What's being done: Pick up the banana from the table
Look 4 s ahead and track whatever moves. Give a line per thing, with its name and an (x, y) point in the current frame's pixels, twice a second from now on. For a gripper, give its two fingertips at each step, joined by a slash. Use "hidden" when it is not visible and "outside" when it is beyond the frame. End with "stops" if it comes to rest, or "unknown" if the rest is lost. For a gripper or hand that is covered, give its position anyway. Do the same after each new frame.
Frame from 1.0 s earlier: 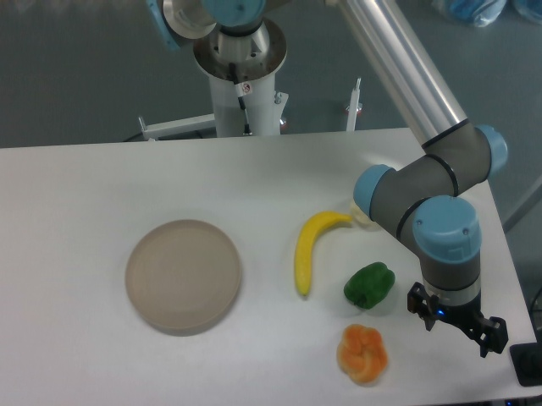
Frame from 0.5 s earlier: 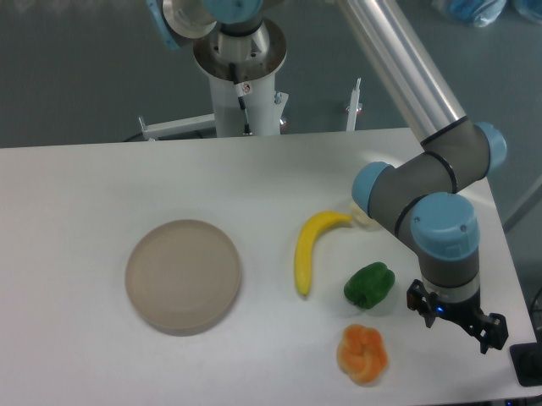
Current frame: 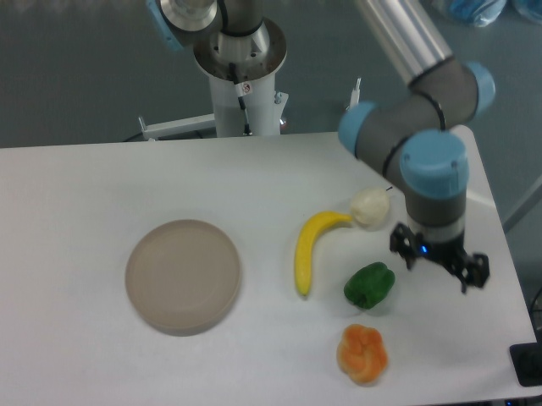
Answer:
yellow banana: (313, 244) (313, 244) (313, 244) (313, 244) (313, 245) (314, 245) (322, 247) (346, 252) (367, 257)
gripper: (466, 289)/(416, 268) (405, 235)/(359, 218) (359, 238)/(315, 222) (335, 241)/(296, 224) (327, 245)/(289, 226) (323, 244)/(294, 230) (317, 242)/(306, 236) (328, 241)/(319, 237) (372, 254)/(361, 250)

